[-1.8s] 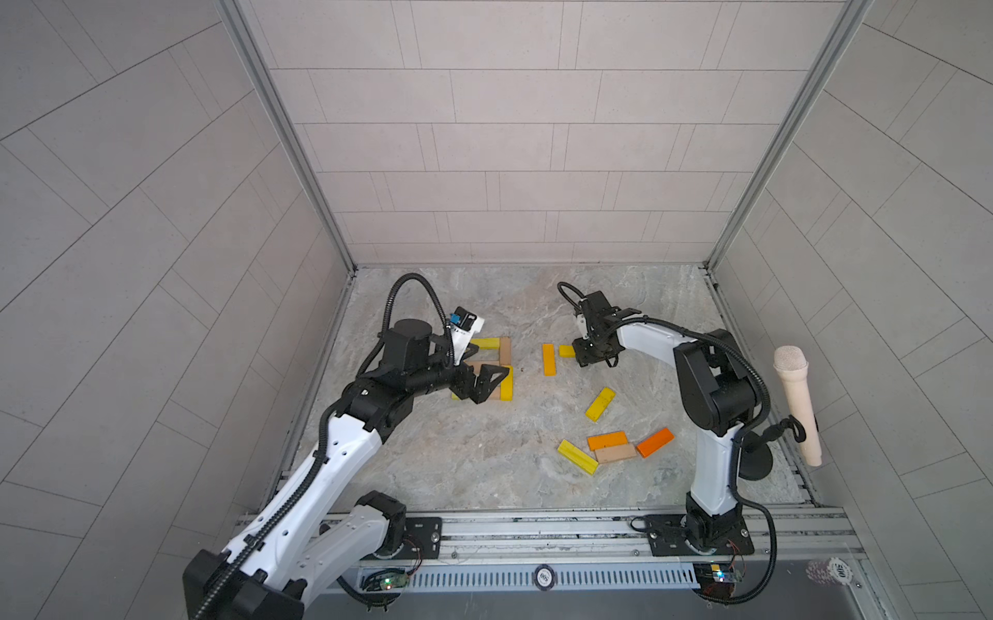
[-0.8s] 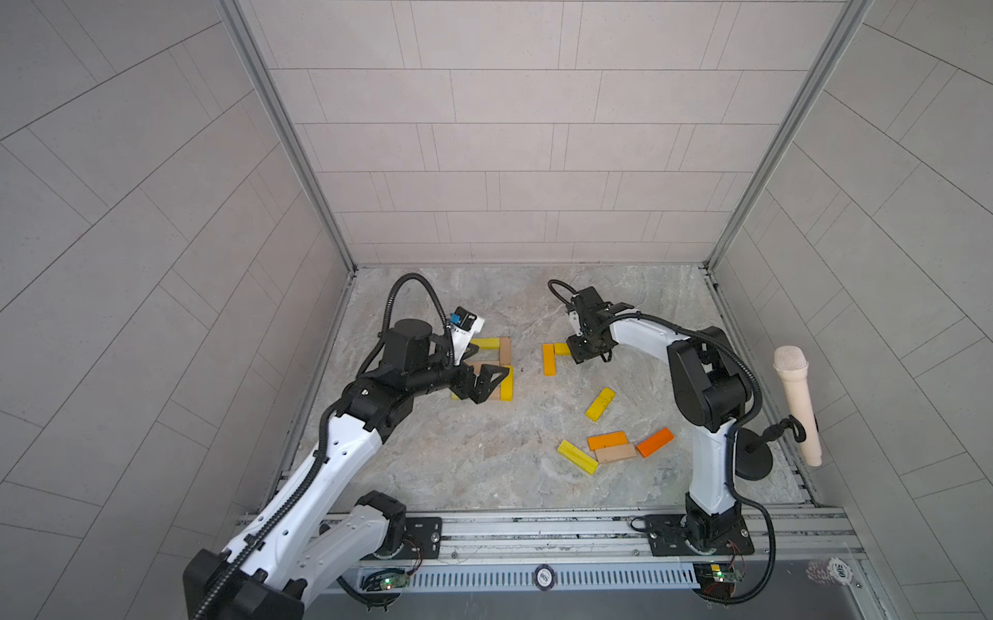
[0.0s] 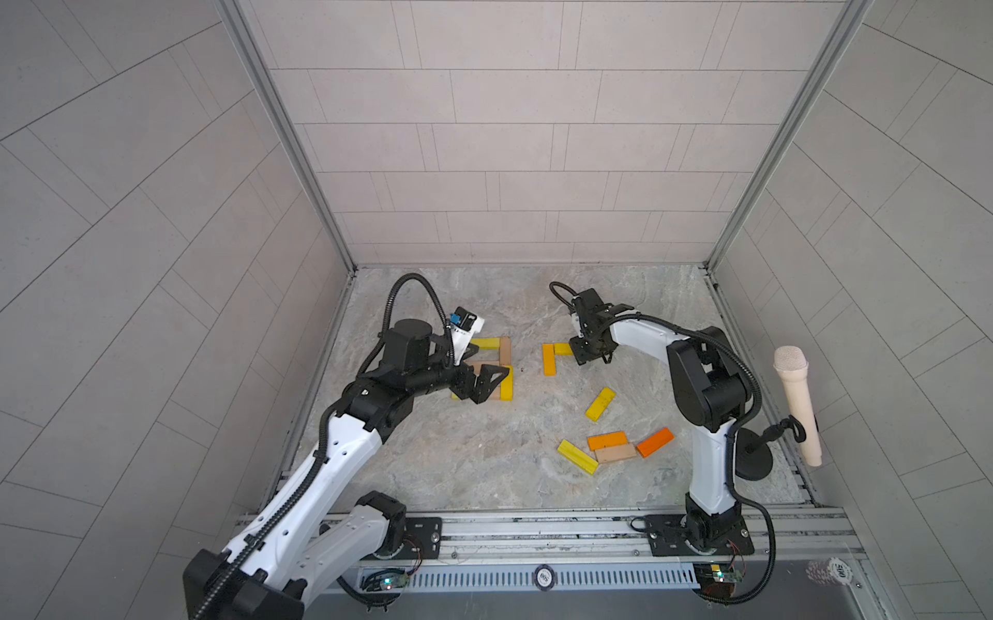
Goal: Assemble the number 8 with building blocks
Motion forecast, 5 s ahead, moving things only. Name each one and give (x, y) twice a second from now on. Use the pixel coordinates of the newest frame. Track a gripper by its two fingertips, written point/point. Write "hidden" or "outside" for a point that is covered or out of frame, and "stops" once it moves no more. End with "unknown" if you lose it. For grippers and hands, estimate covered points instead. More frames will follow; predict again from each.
right gripper: (579, 360)/(574, 343) (583, 358)/(579, 339) (596, 354)/(592, 335) (596, 348)/(593, 331) (593, 348)/(590, 331) (591, 349)/(588, 332) (591, 349)/(588, 332) (593, 359)/(590, 341) (596, 376)/(593, 357) (599, 394)/(596, 374) (608, 426)/(605, 402)

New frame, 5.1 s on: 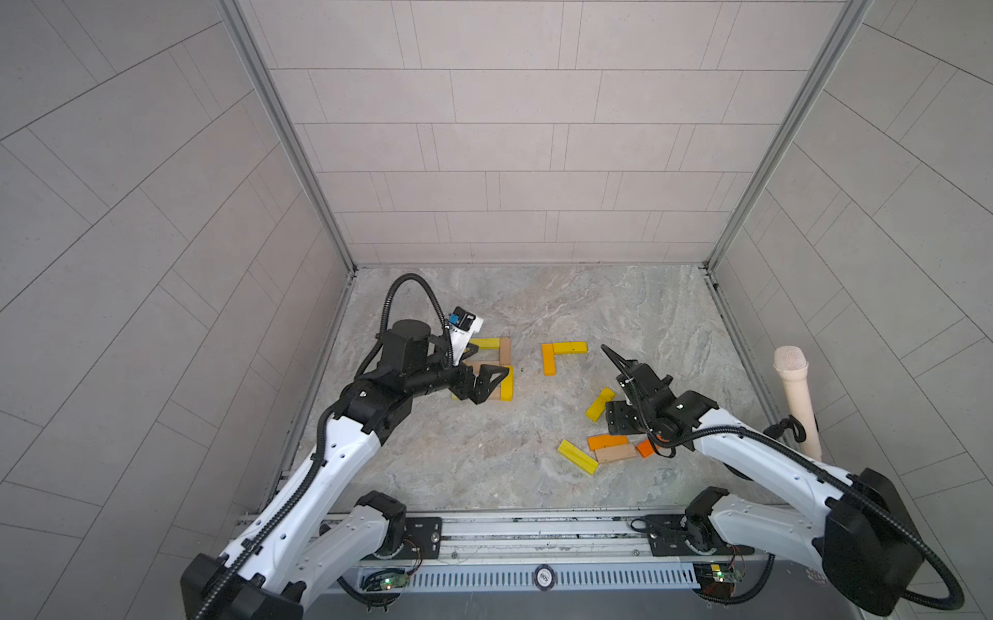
yellow block: (600, 403) (600, 403) (600, 403) (600, 403) (600, 403) hidden hidden hidden hidden (579, 380) (578, 375)
left gripper: (509, 372)/(479, 349) (509, 372)/(479, 349) (518, 361)/(490, 336) (527, 349)/(500, 324) (535, 338)/(511, 312) (537, 352)/(512, 323) (539, 363)/(514, 332) stops
right gripper: (610, 432)/(607, 408) (614, 437)/(611, 411) (609, 435)/(605, 410) (603, 433)/(599, 410) (597, 431)/(593, 409) (585, 418)/(581, 397) (576, 407)/(571, 387) (575, 404)/(571, 384) (574, 401)/(571, 381) (573, 397)/(570, 377) (568, 393)/(566, 373)

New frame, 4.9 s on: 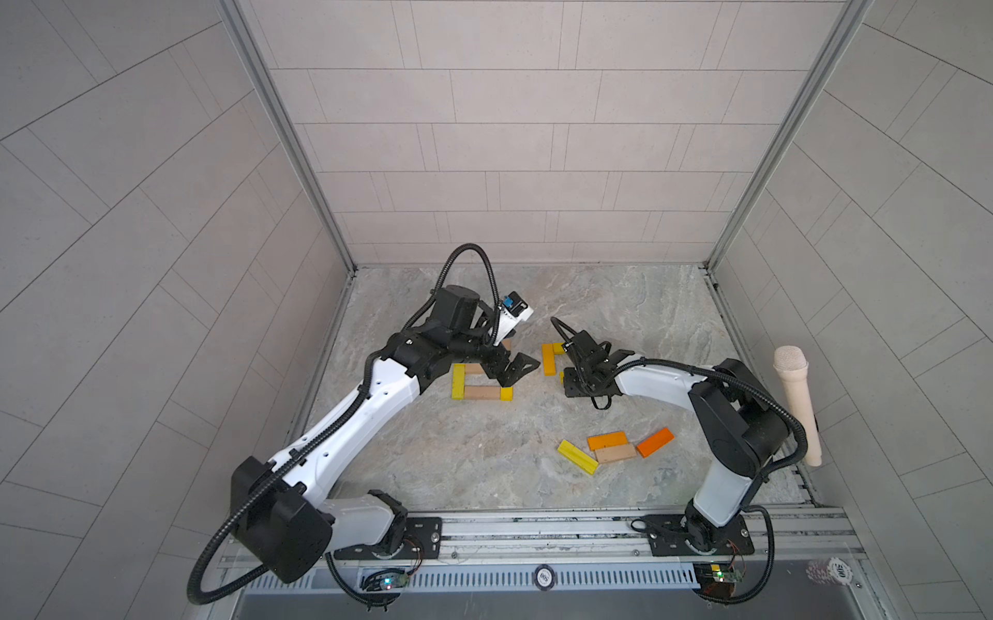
right gripper: (568, 394)/(566, 374) (566, 392)/(565, 372) (582, 397)/(579, 375) (600, 387)/(597, 365) (599, 383)/(595, 363) (597, 383)/(594, 363) (595, 382)/(592, 362) (594, 381)/(591, 361) (594, 381)/(591, 361) (599, 386)/(596, 364) (597, 417)/(593, 394)

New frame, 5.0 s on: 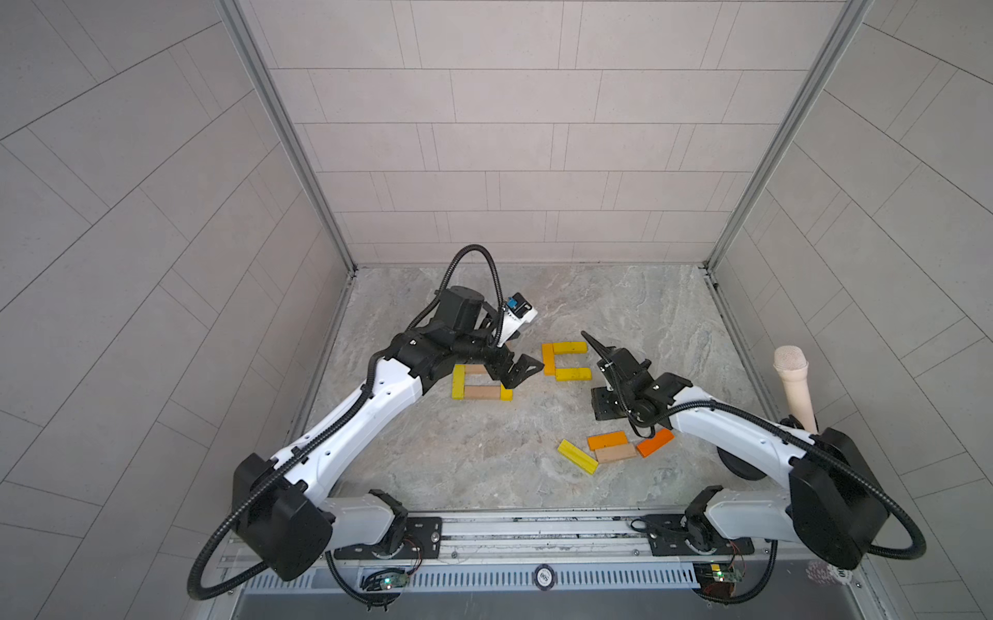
orange block: (607, 440) (607, 440) (607, 440) (604, 427) (601, 405) (598, 399) (597, 398) (597, 398) (587, 402) (579, 407) (578, 409)
plain wooden block: (616, 453) (616, 453) (616, 453) (613, 440) (610, 416) stops
left gripper: (545, 364)/(520, 333) (545, 364)/(520, 333) (545, 364)/(520, 333) (545, 364)/(520, 333) (545, 364)/(520, 333) (545, 364)/(520, 333) (546, 365)/(521, 334) (546, 366)/(521, 335) (546, 366)/(522, 335) (550, 369)/(527, 337) (566, 388)/(548, 368)
right gripper: (597, 417)/(593, 394) (607, 448)/(604, 422) (616, 474)/(611, 450) (611, 463)/(607, 439) (614, 436)/(614, 414) (611, 416)/(611, 393) (602, 399)/(602, 377) (599, 395)/(599, 374) (589, 401)/(590, 380) (584, 410)/(584, 388) (605, 419)/(598, 397)

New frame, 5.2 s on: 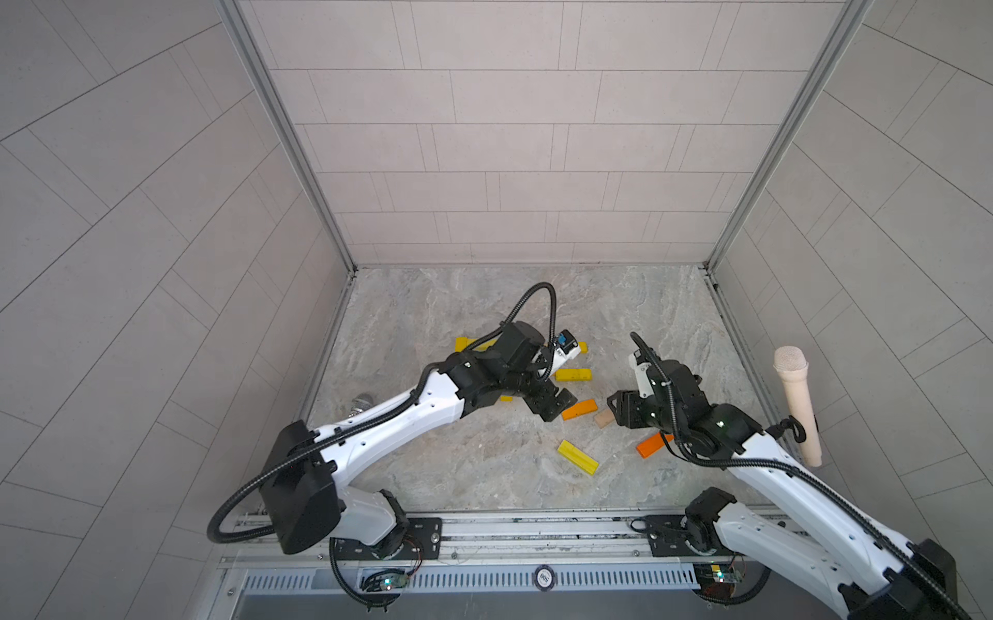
left gripper: (576, 400)/(560, 388) (588, 409)/(579, 398) (585, 421)/(574, 407) (578, 423)/(569, 411) (576, 424)/(566, 413) (567, 423)/(554, 415) (563, 421)/(549, 417) (566, 420)/(550, 417) (566, 417)/(550, 415) stops
right gripper: (618, 423)/(608, 400) (647, 442)/(635, 411) (650, 445)/(639, 412) (650, 445)/(639, 412) (652, 445)/(640, 411) (660, 444)/(642, 406) (666, 447)/(643, 407) (668, 457)/(643, 417) stops

